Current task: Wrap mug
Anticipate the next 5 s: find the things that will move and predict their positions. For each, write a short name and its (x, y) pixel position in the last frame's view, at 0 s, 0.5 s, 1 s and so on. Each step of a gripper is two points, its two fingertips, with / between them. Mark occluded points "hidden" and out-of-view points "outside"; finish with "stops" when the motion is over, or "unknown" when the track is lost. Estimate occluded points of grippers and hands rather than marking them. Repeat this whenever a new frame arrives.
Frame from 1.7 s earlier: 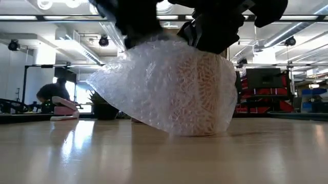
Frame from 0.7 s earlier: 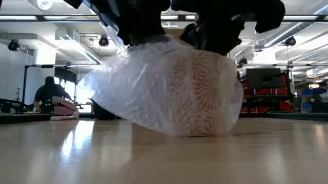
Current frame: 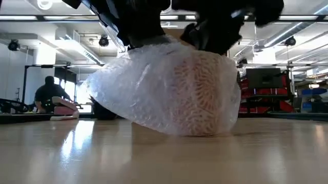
pink patterned mug: (198, 93) (198, 93) (198, 93) (198, 93) (198, 93) (199, 93) (202, 93) (205, 93) (208, 93) (211, 93) (213, 93)
clear bubble wrap: (170, 88) (170, 88) (170, 89) (170, 89) (171, 89) (174, 90) (178, 89) (180, 88) (184, 89) (188, 91) (193, 89)
left gripper: (174, 54)/(136, 57) (175, 54)/(137, 57) (176, 53)/(136, 58) (177, 53)/(134, 59) (177, 53)/(138, 59) (177, 41)/(137, 53) (176, 41)/(135, 53) (174, 51)/(133, 59) (172, 51)/(131, 57) (171, 51)/(129, 56) (174, 52)/(132, 58)
right gripper: (200, 67)/(204, 70) (194, 50)/(198, 52) (195, 57)/(199, 58) (197, 69)/(202, 71) (194, 53)/(198, 55) (195, 62)/(199, 64) (201, 70)/(205, 72) (204, 69)/(208, 71) (203, 72)/(208, 74) (203, 75)/(208, 77) (204, 75)/(209, 76)

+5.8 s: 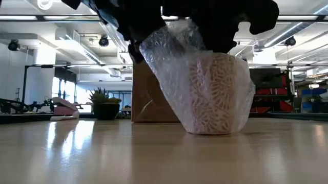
pink patterned mug: (215, 93) (226, 94) (234, 95) (240, 95) (247, 96) (249, 96) (240, 94) (206, 93) (199, 93) stops
clear bubble wrap: (200, 83) (210, 85) (221, 88) (231, 92) (243, 94) (251, 94) (237, 91) (203, 89) (197, 90) (201, 91) (202, 91)
left gripper: (183, 53)/(138, 63) (185, 61)/(140, 69) (186, 64)/(140, 71) (187, 64)/(140, 70) (187, 65)/(140, 70) (185, 64)/(139, 69) (171, 59)/(129, 64) (168, 28)/(127, 46) (175, 48)/(129, 59) (181, 55)/(133, 65) (182, 55)/(134, 65)
right gripper: (207, 73)/(212, 75) (205, 46)/(209, 47) (207, 43)/(211, 44) (213, 56)/(217, 58) (227, 70)/(232, 71) (238, 80)/(244, 82) (232, 79)/(237, 81) (202, 70)/(207, 72) (196, 68)/(201, 70) (217, 40)/(221, 42) (228, 54)/(232, 56)

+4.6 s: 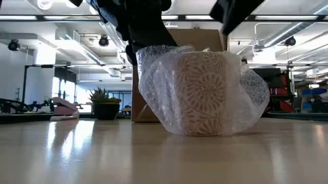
pink patterned mug: (201, 93) (201, 93) (200, 93) (196, 93) stops
clear bubble wrap: (201, 91) (202, 91) (198, 89) (195, 89) (192, 88) (192, 88) (192, 88) (192, 88) (189, 87) stops
left gripper: (182, 55)/(134, 65) (182, 55)/(134, 65) (184, 54)/(135, 63) (188, 53)/(140, 59) (189, 53)/(144, 59) (189, 52)/(144, 57) (189, 51)/(145, 57) (188, 52)/(144, 59) stops
right gripper: (222, 33)/(226, 35) (229, 60)/(234, 62) (209, 57)/(213, 59) (206, 61)/(211, 63) (203, 60)/(208, 62) (201, 59)/(206, 61) (201, 57)/(205, 59) (202, 54)/(206, 56) (200, 57)/(204, 59) (208, 54)/(213, 56) (238, 73)/(243, 76)

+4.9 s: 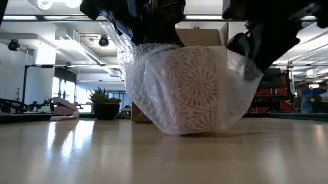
pink patterned mug: (195, 90) (196, 90) (194, 91) (192, 92) (189, 92) (184, 91) (180, 93) (184, 93) (181, 93) stops
clear bubble wrap: (191, 87) (183, 87) (182, 88) (180, 88) (179, 88) (179, 89) (178, 90) (180, 89) (175, 89) (178, 88) (181, 87)
left gripper: (188, 53)/(142, 60) (190, 53)/(143, 60) (193, 54)/(144, 60) (196, 56)/(145, 61) (192, 57)/(142, 61) (183, 59)/(138, 62) (182, 52)/(137, 55) (178, 58)/(135, 62) (171, 57)/(131, 59) (155, 53)/(120, 56) (138, 50)/(110, 53)
right gripper: (245, 79)/(250, 81) (211, 52)/(216, 54) (208, 54)/(213, 56) (205, 57)/(210, 59) (200, 58)/(205, 60) (194, 58)/(198, 60) (196, 59)/(200, 61) (184, 41)/(188, 43) (191, 58)/(196, 60) stops

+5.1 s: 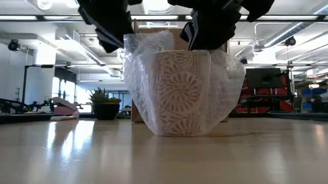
pink patterned mug: (181, 93) (192, 93) (196, 93) (195, 93) (195, 93) (194, 92) (190, 92) (192, 92) (200, 91) stops
clear bubble wrap: (182, 87) (189, 87) (194, 88) (196, 88) (198, 89) (197, 88) (194, 86) (194, 85) (198, 84) (196, 83) (192, 85)
left gripper: (135, 49)/(108, 53) (163, 54)/(127, 58) (169, 56)/(130, 60) (173, 49)/(133, 53) (172, 54)/(138, 58) (172, 56)/(140, 61) (175, 51)/(141, 56) (175, 49)/(140, 54) (171, 52)/(138, 57) (170, 52)/(138, 57) (168, 50)/(135, 54)
right gripper: (189, 59)/(194, 61) (194, 61)/(198, 63) (183, 39)/(188, 41) (188, 58)/(192, 60) (194, 59)/(199, 61) (197, 59)/(202, 61) (196, 65)/(201, 67) (202, 64)/(207, 66) (212, 52)/(217, 54) (203, 49)/(208, 51) (207, 63)/(211, 65)

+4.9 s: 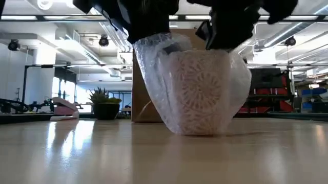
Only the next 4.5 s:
pink patterned mug: (200, 92) (197, 93) (196, 93) (196, 93) (195, 92) (195, 92) (197, 92) (201, 92) (205, 92) (207, 92)
clear bubble wrap: (193, 85) (187, 84) (190, 84) (191, 87) (194, 86) (197, 86) (201, 87) (212, 87) (226, 86) (230, 86)
left gripper: (173, 52)/(139, 56) (147, 43)/(118, 50) (179, 29)/(141, 55) (182, 52)/(143, 57) (179, 53)/(141, 58) (164, 61)/(129, 61) (141, 71)/(110, 65) (162, 55)/(128, 59) (170, 56)/(137, 63) (171, 57)/(137, 63)
right gripper: (208, 62)/(212, 64) (202, 63)/(207, 65) (200, 63)/(205, 65) (194, 53)/(199, 55) (183, 54)/(188, 56) (181, 55)/(186, 57) (184, 56)/(189, 59) (188, 58)/(193, 60) (190, 56)/(194, 58) (187, 47)/(191, 49)

